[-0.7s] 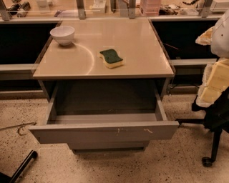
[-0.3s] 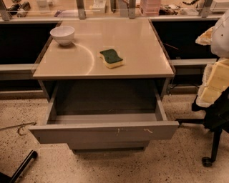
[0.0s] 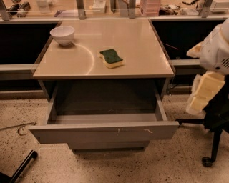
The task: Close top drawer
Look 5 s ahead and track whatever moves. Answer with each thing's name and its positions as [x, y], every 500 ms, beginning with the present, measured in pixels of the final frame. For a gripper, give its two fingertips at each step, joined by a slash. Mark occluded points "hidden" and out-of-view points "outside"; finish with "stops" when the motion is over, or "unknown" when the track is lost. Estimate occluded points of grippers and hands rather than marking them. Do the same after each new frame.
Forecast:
grey top drawer: [105, 110] [105, 110] [105, 110] [105, 110] [105, 110] [105, 110] [105, 110] [105, 110] [105, 110] [105, 110] [105, 105]
robot gripper with yellow fingers: [187, 54]/[192, 112] [163, 79]/[170, 127] [153, 92]/[162, 136] [151, 98]/[160, 143] [149, 104]/[159, 150] [147, 110]/[158, 155] [145, 115]/[156, 161] [142, 122]/[154, 171] [138, 128]/[151, 181] [139, 130]/[150, 175] [142, 123]/[150, 166]

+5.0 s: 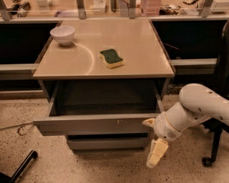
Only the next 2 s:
grey top drawer: [105, 105] [105, 102] [106, 100] [106, 95] [105, 88]
robot gripper with yellow fingers: [142, 123]/[150, 166] [144, 118]/[148, 160] [141, 115]/[144, 155] [132, 109]/[136, 147] [116, 96]/[122, 131]

